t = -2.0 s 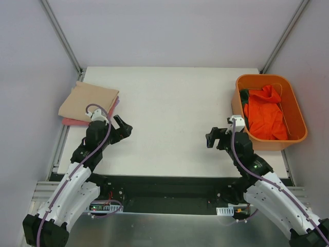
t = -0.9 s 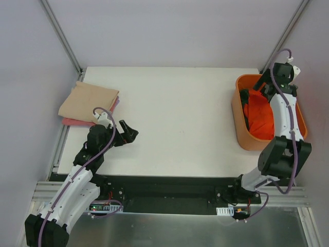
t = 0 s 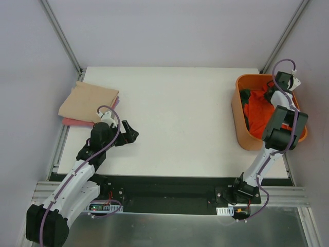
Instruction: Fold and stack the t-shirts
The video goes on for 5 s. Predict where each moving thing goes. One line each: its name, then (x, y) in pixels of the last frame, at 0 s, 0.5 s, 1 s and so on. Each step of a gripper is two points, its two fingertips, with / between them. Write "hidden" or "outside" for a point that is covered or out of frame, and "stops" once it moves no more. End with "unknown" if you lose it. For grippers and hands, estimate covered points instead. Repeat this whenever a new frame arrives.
orange t-shirt: (264, 113) (270, 105) (246, 83) (162, 93) (168, 115) (174, 116) (174, 116) (176, 117) (177, 117) (175, 116) (170, 110)
robot's left gripper: (123, 135)/(138, 132) (123, 133)/(137, 131) (123, 134)/(137, 131) (122, 135)/(136, 132) (121, 139)/(135, 134) (125, 118)/(140, 111) (137, 105)/(150, 100) (148, 100)/(149, 99) (146, 102)/(146, 102) (141, 95)/(142, 95) (112, 79)/(112, 79)
robot's right gripper: (270, 99)/(271, 100) (293, 70)/(293, 70) (259, 30)/(259, 30) (168, 39)/(168, 39) (213, 112)/(216, 114) (204, 121)/(222, 122) (197, 127)/(212, 118) (194, 119)/(207, 108) (202, 126)/(210, 119) (211, 112)/(211, 112) (236, 96)/(236, 96)

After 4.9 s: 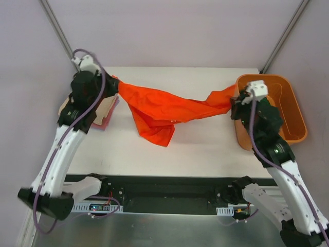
orange t-shirt: (168, 110) (183, 116) (164, 111) (172, 66) (169, 111) (169, 130) (169, 130) (169, 129) (173, 133) stops
robot's left gripper: (118, 80)/(118, 80) (83, 76)/(83, 76) (105, 40)/(105, 40) (92, 32)/(92, 32) (120, 143)/(120, 142) (121, 150)/(133, 140) (135, 129)/(149, 122) (145, 131)/(159, 125) (172, 158)/(187, 156) (156, 138)/(171, 136) (127, 141)/(142, 135)
robot's right gripper: (231, 97)/(231, 97) (280, 86)/(280, 86) (244, 61)/(244, 61) (257, 46)/(257, 46) (232, 111)/(232, 111) (215, 108)/(233, 110) (190, 140)/(206, 142) (195, 139)/(211, 142) (189, 106)/(204, 105) (199, 120)/(216, 116) (195, 140)/(211, 139)

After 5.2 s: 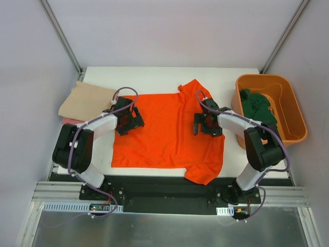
orange t-shirt: (172, 132) (175, 120) (175, 117) (175, 117) (175, 117) (175, 118) (174, 120) (173, 121) (174, 126) (176, 128) (176, 122)
robot's left gripper: (128, 132)/(142, 125) (134, 115)/(148, 108) (125, 115)/(141, 109) (108, 151)/(121, 140) (116, 144)/(122, 139) (119, 143)/(120, 143) (117, 148)/(118, 147) (117, 150)/(117, 150) (116, 150)/(116, 150) (116, 152)/(116, 152) (118, 140)/(118, 140)
robot's right gripper: (197, 134)/(213, 135) (201, 121)/(217, 124) (203, 121)/(220, 122) (200, 134)/(217, 133) (199, 135)/(217, 135) (199, 143)/(217, 141) (199, 164)/(212, 161) (200, 167)/(206, 167) (206, 178)/(206, 178) (213, 172)/(213, 172) (215, 148)/(215, 148)

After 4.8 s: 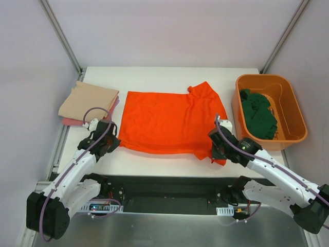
orange t-shirt: (176, 123) (176, 121) (176, 119) (176, 118) (176, 118) (176, 118) (176, 118) (175, 119) (175, 120) (175, 125) (176, 135)
robot's left gripper: (117, 143)/(117, 143) (119, 132)/(120, 132) (119, 129)/(120, 128) (116, 126)/(130, 115) (130, 133)/(145, 125) (129, 132)/(144, 124) (128, 132)/(143, 124) (127, 133)/(141, 126) (126, 134)/(141, 127) (126, 142)/(140, 134) (129, 157)/(141, 147)
robot's right gripper: (214, 153)/(214, 153) (214, 138)/(214, 138) (213, 130)/(213, 130) (204, 122)/(221, 121) (190, 133)/(206, 132) (189, 120)/(205, 120) (200, 141)/(216, 142) (207, 141)/(224, 143) (197, 136)/(213, 137) (196, 141)/(212, 143) (200, 155)/(215, 157)

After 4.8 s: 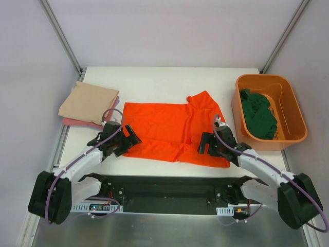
orange t-shirt: (176, 132) (176, 138) (176, 141) (176, 141) (176, 141) (176, 141) (176, 141) (175, 141) (178, 134) (178, 134) (178, 138)
robot's left gripper: (128, 151)/(141, 142) (128, 163)/(140, 153) (124, 146)/(138, 137) (119, 113)/(134, 107) (119, 114)/(129, 111) (121, 114)/(126, 113) (124, 115)/(124, 115) (124, 115)/(124, 115) (126, 109)/(127, 109) (129, 111)/(129, 111) (129, 119)/(129, 119)
robot's right gripper: (198, 150)/(214, 152) (202, 157)/(217, 160) (201, 146)/(217, 147) (200, 112)/(217, 113) (193, 90)/(208, 91) (193, 94)/(208, 95) (195, 97)/(207, 97) (202, 100)/(203, 100) (208, 90)/(208, 90) (210, 95)/(210, 95) (214, 112)/(214, 112)

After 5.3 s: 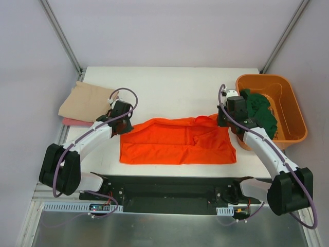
orange t-shirt: (178, 142) (179, 144) (179, 144) (179, 144) (176, 145) (174, 146) (175, 141) (175, 132) (176, 132) (176, 130) (174, 116)
robot's left gripper: (128, 129)/(128, 129) (125, 134)/(126, 134) (117, 135)/(133, 129) (133, 135)/(149, 130) (127, 141)/(143, 136) (128, 141)/(144, 136) (142, 148)/(158, 145) (176, 155)/(192, 153) (167, 154)/(184, 155) (159, 151)/(175, 151) (157, 134)/(173, 133)
robot's right gripper: (218, 119)/(218, 119) (219, 131)/(219, 131) (212, 139)/(225, 139) (192, 139)/(205, 139) (183, 146)/(197, 144) (192, 143)/(207, 144) (194, 136)/(208, 142) (182, 91)/(195, 93) (183, 109)/(197, 108) (176, 130)/(190, 131) (176, 111)/(189, 114)

